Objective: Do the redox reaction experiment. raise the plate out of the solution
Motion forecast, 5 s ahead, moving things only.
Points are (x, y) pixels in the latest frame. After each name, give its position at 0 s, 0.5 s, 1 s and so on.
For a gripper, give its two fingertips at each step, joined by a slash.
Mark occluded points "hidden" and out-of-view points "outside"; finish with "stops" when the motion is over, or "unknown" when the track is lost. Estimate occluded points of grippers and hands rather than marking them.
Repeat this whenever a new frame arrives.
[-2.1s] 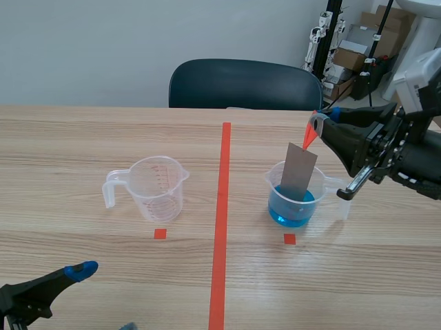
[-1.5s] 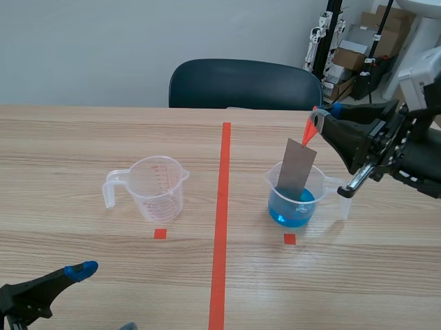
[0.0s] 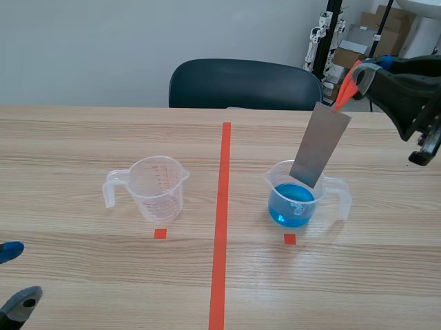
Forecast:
metal plate with orange tab: (321, 142) (328, 127) (335, 111) (342, 94) (340, 97) (336, 96) (341, 90) (342, 86) (342, 84) stops
robot's left gripper: (14, 252)/(29, 287) (43, 240)/(44, 247) (106, 209)/(106, 209) (177, 161)/(177, 161) (224, 148)/(224, 148) (252, 145)/(252, 145) (279, 158)/(279, 158) (271, 171)/(271, 171) (273, 157)/(273, 157) stops
robot's right gripper: (367, 68)/(368, 67) (385, 31)/(385, 31) outside outside outside outside outside outside outside outside outside

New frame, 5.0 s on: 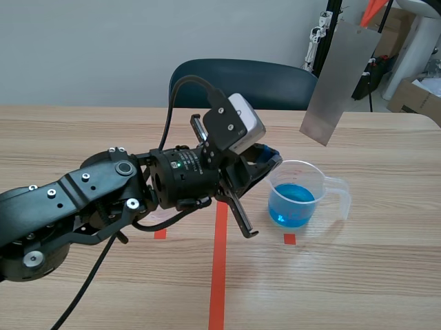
robot's left gripper: (274, 155)/(274, 155) (274, 153)/(274, 153) (268, 160)/(268, 160) (267, 162)/(267, 162) (267, 162)/(267, 162) (267, 162)/(267, 162) (265, 170)/(265, 170) stops

